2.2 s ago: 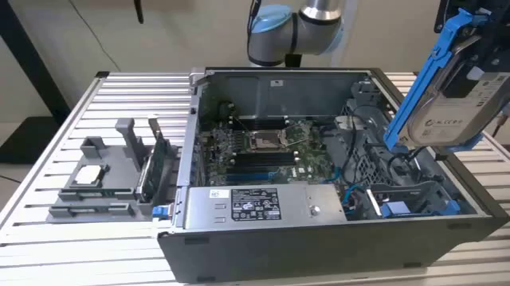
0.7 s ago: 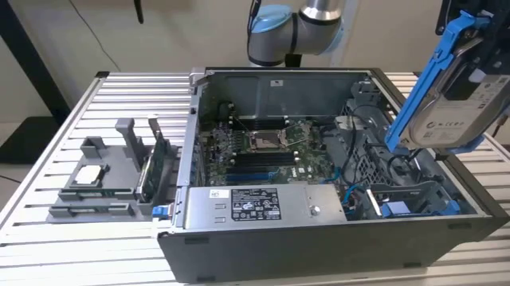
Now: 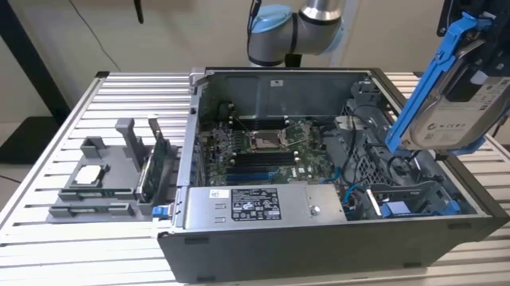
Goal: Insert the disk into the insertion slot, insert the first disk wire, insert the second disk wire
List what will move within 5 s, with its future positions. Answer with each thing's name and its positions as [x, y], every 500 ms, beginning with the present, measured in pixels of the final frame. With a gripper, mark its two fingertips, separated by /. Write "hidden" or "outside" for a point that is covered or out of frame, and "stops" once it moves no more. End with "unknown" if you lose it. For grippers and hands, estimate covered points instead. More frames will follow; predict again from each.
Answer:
hard disk in blue caddy: [467, 90] [468, 91] [469, 93] [469, 96] [469, 98] [469, 101] [467, 104] [466, 107] [464, 110] [462, 114] [459, 119]
gripper: [441, 87]/[454, 99] [442, 88]/[455, 100] [443, 89]/[457, 101] [444, 90]/[458, 103] [444, 91]/[458, 103] [444, 96]/[457, 109] [441, 103]/[454, 116] [440, 104]/[453, 117] [439, 106]/[452, 119] [436, 111]/[448, 124] [433, 116]/[445, 129]

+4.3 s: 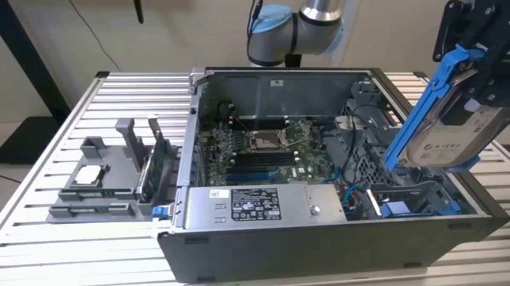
hard disk in blue caddy: [463, 112] [460, 117] [458, 121] [456, 126] [454, 129] [452, 133] [451, 135] [451, 135] [449, 137] [448, 139] [446, 141]
gripper: [437, 109]/[450, 122] [434, 114]/[446, 127] [432, 119]/[444, 132] [430, 123]/[442, 136] [429, 126]/[441, 139] [428, 129]/[439, 143] [427, 131]/[439, 144] [427, 131]/[439, 144] [426, 133]/[437, 146] [425, 135]/[436, 148] [424, 137]/[434, 150]

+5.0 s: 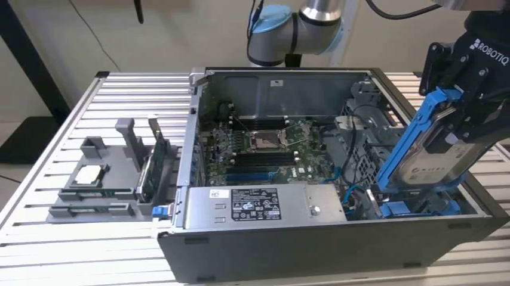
hard disk in blue caddy: [446, 141] [446, 141] [445, 142] [444, 143] [443, 145] [442, 146] [440, 148] [438, 151] [436, 154] [434, 158] [432, 161]
gripper: [424, 137]/[434, 150] [423, 138]/[434, 151] [423, 138]/[433, 151] [422, 139]/[433, 152] [421, 140]/[432, 153] [420, 142]/[431, 155] [419, 144]/[429, 158] [417, 147]/[427, 161] [416, 149]/[426, 163] [416, 151]/[426, 165] [413, 155]/[423, 168]

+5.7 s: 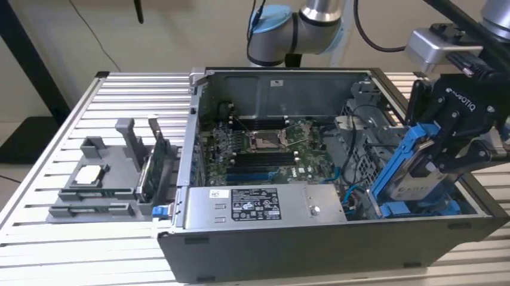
hard disk in blue caddy: [429, 165] [427, 168] [425, 170] [420, 177] [411, 190] [404, 203] [399, 210] stops

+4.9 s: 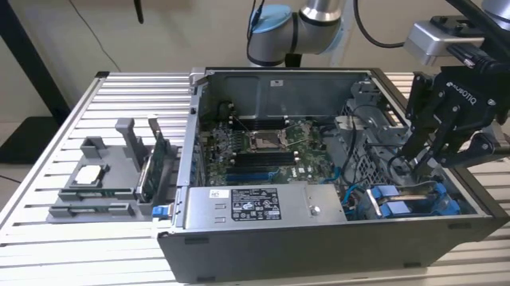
gripper: [408, 154]/[420, 171] [405, 150]/[416, 166] [401, 145]/[412, 161] [403, 144]/[414, 161] [400, 141]/[411, 158] stops

